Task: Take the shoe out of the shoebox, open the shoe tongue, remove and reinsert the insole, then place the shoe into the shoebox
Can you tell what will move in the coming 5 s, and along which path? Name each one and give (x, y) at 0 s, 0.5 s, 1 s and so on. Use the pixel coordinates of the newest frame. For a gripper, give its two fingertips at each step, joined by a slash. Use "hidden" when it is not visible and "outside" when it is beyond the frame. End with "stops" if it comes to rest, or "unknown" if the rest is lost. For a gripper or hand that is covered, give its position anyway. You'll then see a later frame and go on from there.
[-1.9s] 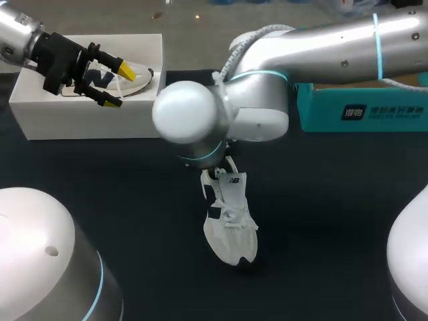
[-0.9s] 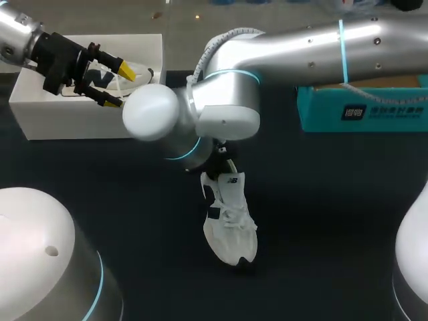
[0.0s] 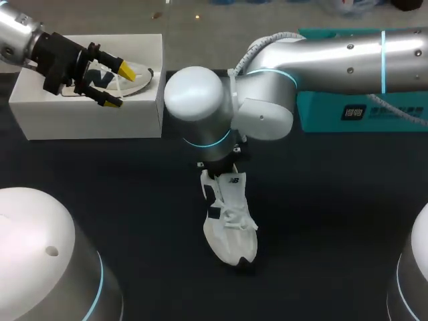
robot's right gripper: (225, 175)/(225, 175) (225, 176)/(225, 176) (229, 180)/(229, 180) (222, 179)/(222, 179) (230, 177)/(230, 177) (232, 183)/(232, 183) (228, 189)/(230, 189) (214, 192)/(241, 187) (213, 189)/(248, 184) (220, 187)/(252, 185) (238, 184)/(243, 184)

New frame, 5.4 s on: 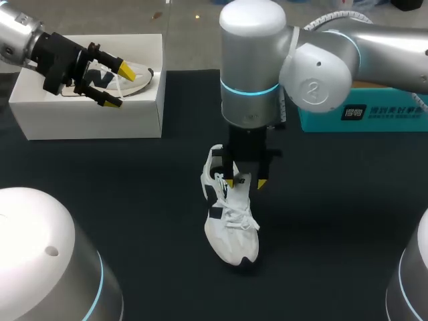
robot's right gripper: (234, 187)/(256, 187) (241, 196)/(264, 196) (248, 195)/(249, 195) (239, 193)/(239, 193) (244, 191)/(244, 191) (236, 194)/(236, 194) (229, 189)/(229, 189) (231, 192)/(231, 192) (224, 181)/(224, 181) (229, 179)/(229, 179) (224, 163)/(224, 163)

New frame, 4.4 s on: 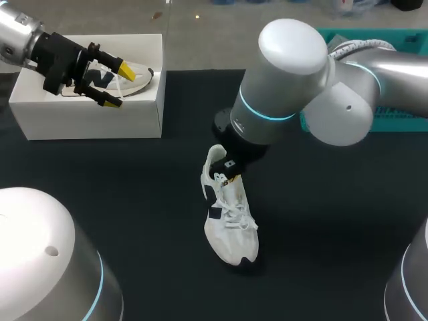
white sneaker: (229, 207) (229, 207) (229, 207) (229, 207) (229, 207) (229, 207) (234, 202) (242, 194) (250, 186) (259, 154) (266, 142)
robot's right gripper: (228, 180)/(228, 180) (226, 163)/(226, 163) (222, 165)/(222, 165) (221, 152)/(219, 140) (213, 154)/(210, 138) (217, 167)/(209, 140) (221, 167)/(214, 147) (219, 164)/(217, 159) (227, 146)/(225, 141) (233, 106)/(231, 101) (236, 93)/(233, 88)

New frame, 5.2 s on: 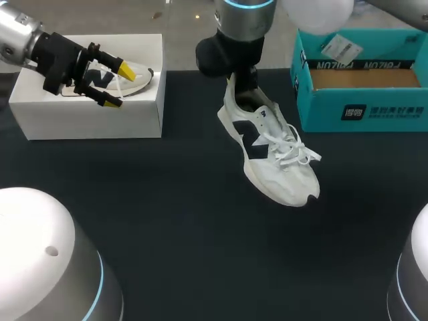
white sneaker: (267, 144) (309, 114) (348, 84) (358, 78) (377, 76) (401, 65) (425, 54) (423, 56) (420, 59) (410, 54) (397, 40)
robot's right gripper: (237, 93)/(234, 88) (266, 67)/(263, 62) (318, 44)/(315, 40) (328, 40)/(326, 36) (344, 40)/(341, 36) (384, 31)/(382, 27) (420, 30)/(417, 27) outside outside outside outside

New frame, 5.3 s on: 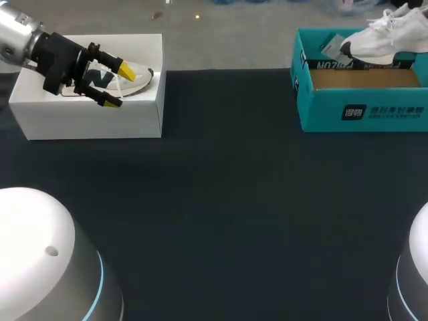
white sneaker: (395, 34) (392, 33) (388, 42) (385, 49) (385, 53) (382, 66) (379, 79) (377, 87) (375, 90) (377, 90) (379, 90)
robot's right gripper: outside outside outside outside outside outside outside (426, 93)/outside (424, 102)/outside (415, 92)/outside (425, 73)/outside

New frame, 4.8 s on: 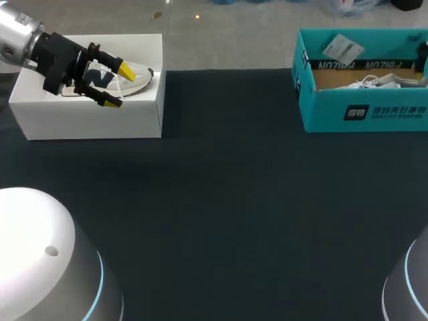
robot's left gripper: (134, 79)/(122, 104) (134, 79)/(122, 104) (134, 79)/(122, 104) (134, 79)/(122, 104) (126, 76)/(108, 96) (101, 61)/(73, 72) (100, 62)/(66, 66) (95, 65)/(60, 68) (75, 51)/(40, 61) (64, 51)/(32, 63) (60, 42)/(27, 50)
robot's right gripper: (421, 80)/outside outside outside outside outside outside stops

